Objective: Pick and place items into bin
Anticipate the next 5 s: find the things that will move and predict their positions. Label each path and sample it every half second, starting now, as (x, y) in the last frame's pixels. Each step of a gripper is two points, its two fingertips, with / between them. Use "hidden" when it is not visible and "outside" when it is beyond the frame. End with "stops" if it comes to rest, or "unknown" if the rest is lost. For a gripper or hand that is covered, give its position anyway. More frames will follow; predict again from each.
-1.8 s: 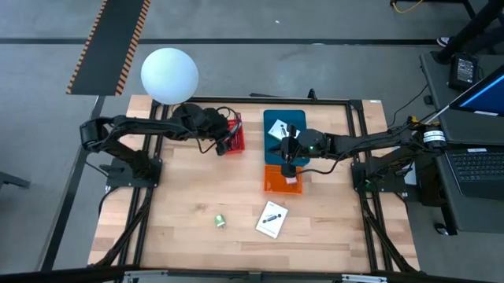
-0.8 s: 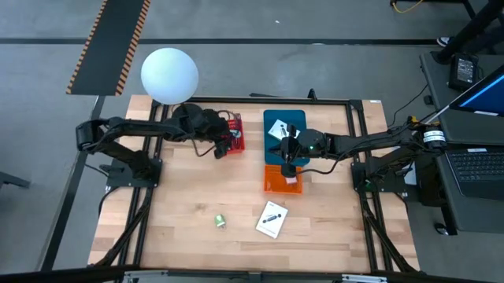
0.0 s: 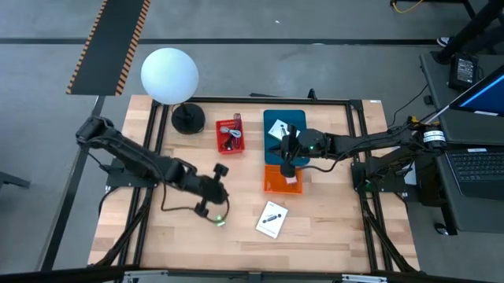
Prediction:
robot's left gripper: (228, 195)/(228, 195) (228, 213)/(228, 213) (226, 220)/(224, 223) (230, 213)/(224, 223) (225, 214)/(218, 223) (221, 214)/(213, 223) (222, 215)/(214, 225) (220, 215)/(213, 223) stops
robot's right gripper: (267, 151)/(268, 150) (268, 151)/(268, 150) (272, 155)/(272, 155) (272, 155)/(272, 154) (267, 165)/(267, 165) (266, 171)/(266, 170) stops

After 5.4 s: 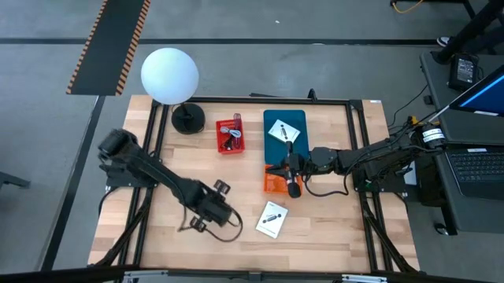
green charger plug: hidden (229, 191) (231, 182) (233, 171) (235, 161) (235, 159) (235, 155) stops
robot's left gripper: (220, 206)/(216, 212) (229, 188)/(226, 195) (231, 179)/(229, 187) (234, 169)/(234, 177) (236, 160)/(236, 167) (236, 159)/(236, 166) (236, 154)/(236, 162) (236, 153)/(236, 161) stops
robot's right gripper: (266, 172)/(266, 171) (266, 172)/(266, 171) (266, 172)/(266, 171) (264, 172)/(264, 171) (249, 172)/(249, 163) (241, 164)/(242, 150) (236, 164)/(236, 150) (236, 159)/(237, 145) (236, 160)/(236, 147) stops

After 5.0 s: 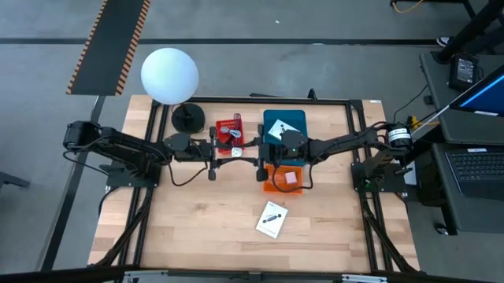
green charger plug: (236, 153) (237, 153) (236, 153) (236, 153) (241, 152) (256, 147) (271, 149) (278, 157) hidden hidden hidden
robot's right gripper: (236, 156)/(235, 149) (236, 161)/(236, 147) (236, 157)/(236, 149) (236, 157)/(236, 150) (241, 154)/(241, 148) (256, 151)/(257, 144) (270, 153)/(272, 147) (280, 165)/(282, 159) (284, 178)/(287, 173) (280, 184)/(283, 179) (278, 188)/(280, 183)

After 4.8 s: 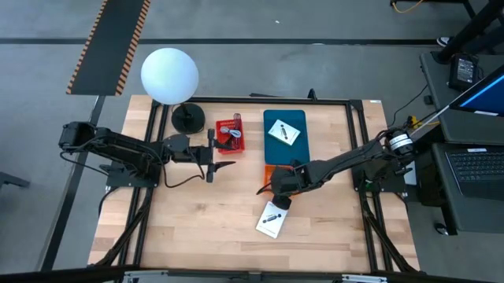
robot's left gripper: (236, 151)/(236, 162) (236, 151)/(236, 162) (236, 151)/(236, 162) (236, 162)/(234, 173) (234, 178)/(233, 185) (237, 207)/(237, 208) (245, 221)/(245, 221) (243, 223)/(243, 224) (244, 222)/(243, 223) (243, 225)/(241, 229) (241, 225)/(239, 230)
robot's right gripper: (278, 188)/(280, 182) (277, 189)/(280, 182) (280, 183)/(284, 175) (282, 188)/(283, 188) (285, 202)/(285, 202) (289, 212)/(289, 212) (287, 216)/(287, 216) (286, 214)/(286, 214) (286, 214)/(286, 214) (281, 217)/(281, 216) (274, 217)/(274, 216)

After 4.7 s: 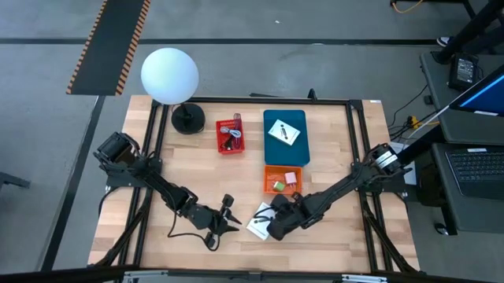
robot's left gripper: (242, 225)/(239, 230) (241, 224)/(238, 230) (241, 225)/(238, 230) (241, 225)/(238, 230) (237, 224)/(234, 230) (245, 222)/(241, 229) (248, 221)/(244, 228) (251, 218)/(247, 225) (251, 222)/(248, 226) (250, 226)/(249, 226) (246, 227)/(245, 228)
robot's right gripper: (279, 215)/(279, 215) (277, 215)/(277, 215) (277, 216)/(277, 216) (278, 218)/(278, 218) (278, 217)/(278, 217) (278, 217)/(278, 217) (278, 218)/(278, 218) (278, 218)/(278, 218) (278, 218)/(278, 218) (278, 219)/(278, 219) (269, 218)/(269, 218)

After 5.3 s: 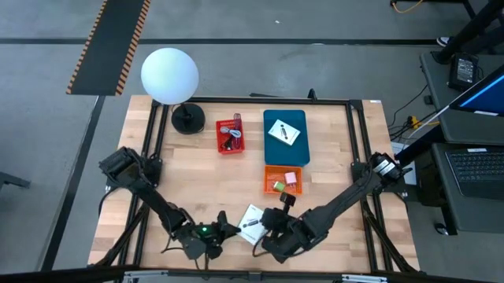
white flat product box: (253, 225) (245, 209) (247, 194) (250, 192) (251, 193) (261, 179) (270, 165) (278, 150) (285, 130) stops
robot's left gripper: (241, 231)/(240, 232) (233, 217)/(233, 218) (234, 201)/(233, 202) (238, 196)/(238, 198) (239, 196)/(238, 198) (239, 190)/(238, 194) (234, 183)/(233, 187) (234, 183)/(233, 187) (233, 177)/(232, 181) stops
robot's right gripper: (265, 216)/(265, 216) (265, 216)/(266, 213) (261, 211)/(263, 203) (257, 203)/(260, 192) (254, 198)/(256, 193) (259, 193)/(259, 193) (277, 176)/(277, 176) (284, 153)/(284, 153) (290, 133)/(291, 132) (293, 138)/(293, 137) (293, 142)/(293, 142)

